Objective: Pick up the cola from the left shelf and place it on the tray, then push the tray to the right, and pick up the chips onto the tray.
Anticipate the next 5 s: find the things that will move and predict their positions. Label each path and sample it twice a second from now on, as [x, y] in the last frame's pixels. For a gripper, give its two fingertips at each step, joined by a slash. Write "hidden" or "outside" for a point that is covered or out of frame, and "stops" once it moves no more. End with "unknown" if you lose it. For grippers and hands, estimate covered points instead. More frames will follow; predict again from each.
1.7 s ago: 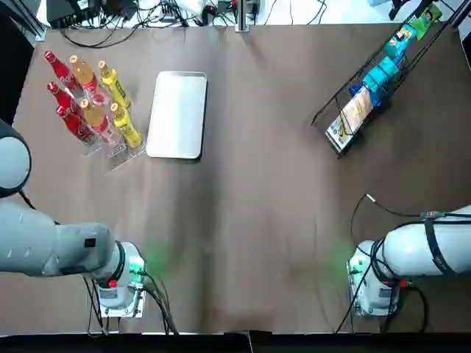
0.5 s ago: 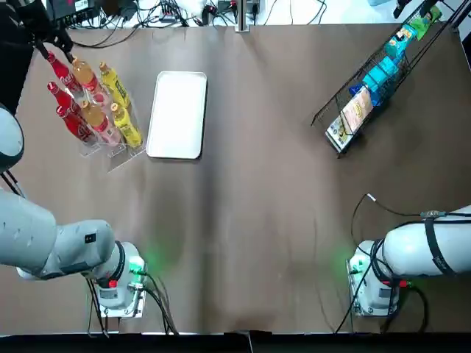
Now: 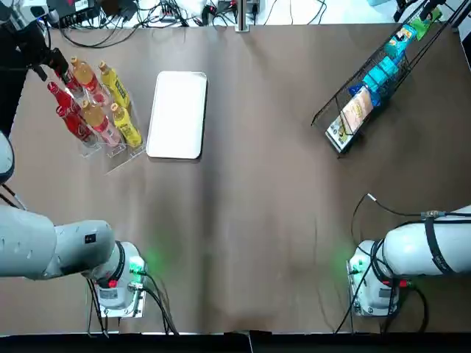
red cola bottle: [68, 104] [67, 102] [67, 101] [74, 98] [107, 91] [141, 83] [166, 93] [171, 98] stops
small blue chips bag: [400, 42] [400, 42] [400, 42] [399, 42] [399, 44] [398, 46] [396, 48] [395, 50] [396, 51] [398, 49] [394, 43]
left gripper: [45, 80]/[66, 79] [47, 83]/[63, 81] [49, 85]/[60, 84] [57, 85]/[65, 84] [94, 77]/[102, 75] [131, 69]/[138, 66] [157, 78]/[164, 76] [150, 63]/[166, 58] [108, 34]/[132, 29] [92, 32]/[118, 30] [116, 60]/[138, 61]
right gripper: [396, 21]/[422, 20] [396, 27]/[421, 24] [395, 32]/[419, 28] [395, 37]/[418, 31] [395, 39]/[415, 34] [394, 41]/[413, 37] [392, 44]/[409, 40] [393, 47]/[405, 42] [395, 48]/[401, 45] [397, 45]/[402, 44] [395, 38]/[400, 36]

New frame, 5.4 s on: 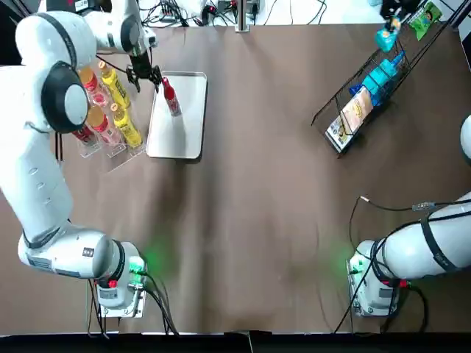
red cola bottle: [171, 98] [171, 98] [171, 97] [172, 97] [183, 98] [214, 104] [240, 111] [247, 113] stops
white rectangular tray: [177, 115] [177, 115] [176, 115] [178, 114] [189, 115] [219, 121] [243, 128] [249, 130] stops
small blue chips bag: [388, 35] [354, 36] [326, 38] [309, 55] [304, 61] [293, 71] [277, 86] [270, 105] [270, 116] stops
left gripper: [139, 92]/[158, 92] [147, 109]/[157, 109] [150, 112]/[154, 112] [153, 112]/[156, 112] [163, 112]/[166, 112] [193, 119]/[196, 119] [216, 127]/[220, 126] [213, 113]/[224, 110] [176, 74]/[196, 71] outside outside
right gripper: [389, 29]/[394, 27] [356, 32]/[362, 28] [328, 34]/[334, 30] [310, 51]/[316, 48] [305, 57]/[311, 54] [294, 68]/[301, 66] [278, 84]/[285, 83] [271, 103]/[279, 102] [268, 111]/[279, 111] [269, 105]/[281, 106] [273, 94]/[284, 98]

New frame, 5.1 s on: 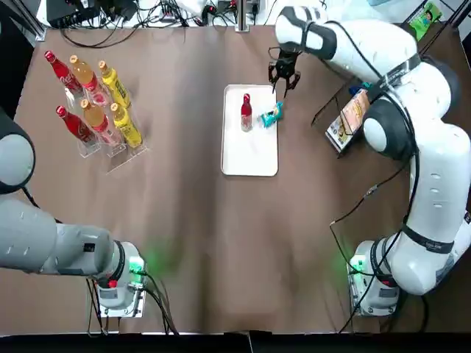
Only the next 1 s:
right gripper: [273, 93]/[285, 97] [313, 55]/[328, 59] [366, 17]/[386, 20]

